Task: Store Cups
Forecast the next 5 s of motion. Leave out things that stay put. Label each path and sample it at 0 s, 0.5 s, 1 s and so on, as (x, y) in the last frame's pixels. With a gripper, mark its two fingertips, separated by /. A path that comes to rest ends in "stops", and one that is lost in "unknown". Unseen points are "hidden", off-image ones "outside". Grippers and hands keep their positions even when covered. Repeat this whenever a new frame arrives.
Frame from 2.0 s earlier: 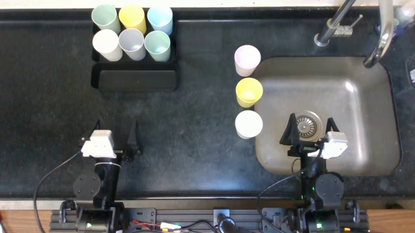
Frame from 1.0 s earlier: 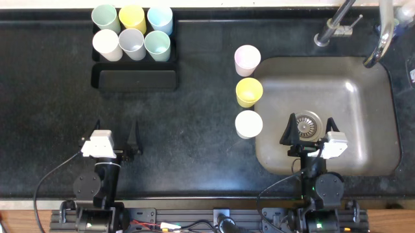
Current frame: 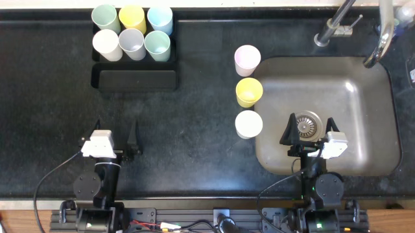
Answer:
pink cup: (247, 60) (247, 60) (247, 60) (247, 60) (247, 60) (248, 60) (233, 58) (125, 81) (84, 80) (91, 69) (101, 68)
robot's left gripper: (98, 118)/(133, 119) (99, 118)/(134, 119) (131, 36)/(161, 34) (224, 48)/(256, 43) (220, 60)/(250, 49) (221, 62)/(241, 54) (222, 58)/(223, 57) (70, 72)/(70, 71) (73, 93)/(73, 92) (79, 76)/(79, 76) (88, 75)/(88, 75)

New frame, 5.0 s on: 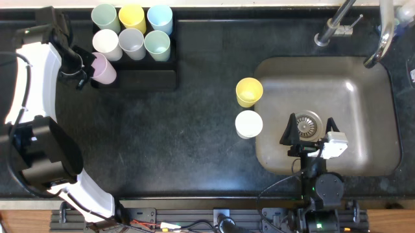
yellow cup: (249, 93) (249, 93) (249, 93) (249, 93) (249, 93) (249, 93) (240, 89) (230, 85) (209, 80) (172, 74) (134, 68)
robot's left gripper: (88, 75)/(88, 75) (87, 73)/(87, 72) (91, 75)/(93, 73) (84, 84)/(101, 58) (174, 53)/(207, 40) (215, 87)/(247, 79) (218, 96)/(248, 87) (230, 90)/(230, 90) (169, 74)/(169, 74) (108, 69)/(108, 69) (115, 71)/(115, 71)

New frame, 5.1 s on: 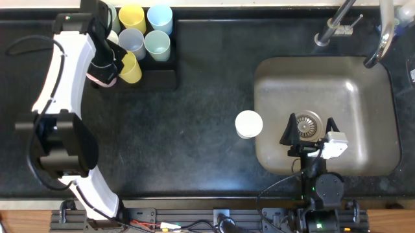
robot's left gripper: (116, 72)/(116, 72) (118, 74)/(118, 73) (110, 86)/(127, 61) (101, 87)/(124, 57) (95, 112)/(131, 107) (97, 111)/(136, 115) (104, 116)/(140, 121) stops
robot's right gripper: (295, 115)/(331, 119) (295, 115)/(331, 119) (295, 115)/(331, 119) (295, 115)/(331, 119) (295, 115)/(331, 119) (295, 115)/(331, 119) (295, 115)/(331, 119) (295, 115)/(331, 119) (295, 115)/(331, 119) (295, 115)/(331, 120) (292, 124)/(335, 122)

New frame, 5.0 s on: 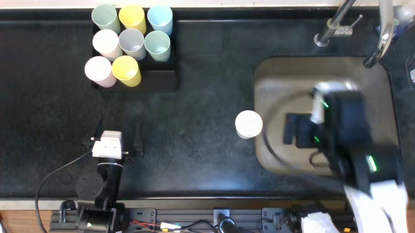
white cup: (248, 124) (248, 124) (249, 124) (248, 115) (220, 72) (158, 40) (155, 59) (160, 70) (165, 73) (164, 72) (160, 72)
robot's right gripper: (292, 124)/(335, 122) (259, 129)/(288, 113) (255, 129)/(279, 113) (265, 119)/(265, 119) (229, 50)/(229, 50) (178, 40)/(178, 40) (169, 55)/(169, 55) (174, 65)/(174, 65) (178, 67)/(178, 67) (180, 69)/(180, 69) (170, 75)/(193, 57)

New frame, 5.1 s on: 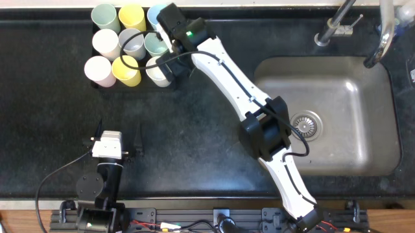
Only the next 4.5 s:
robot's right gripper: (172, 72)/(195, 54) (202, 26)/(235, 10) (292, 81)/(336, 82) (297, 125)/(336, 130) (302, 111)/(339, 118) (305, 114)/(340, 122) (305, 114)/(340, 122) (287, 117)/(322, 118) stops

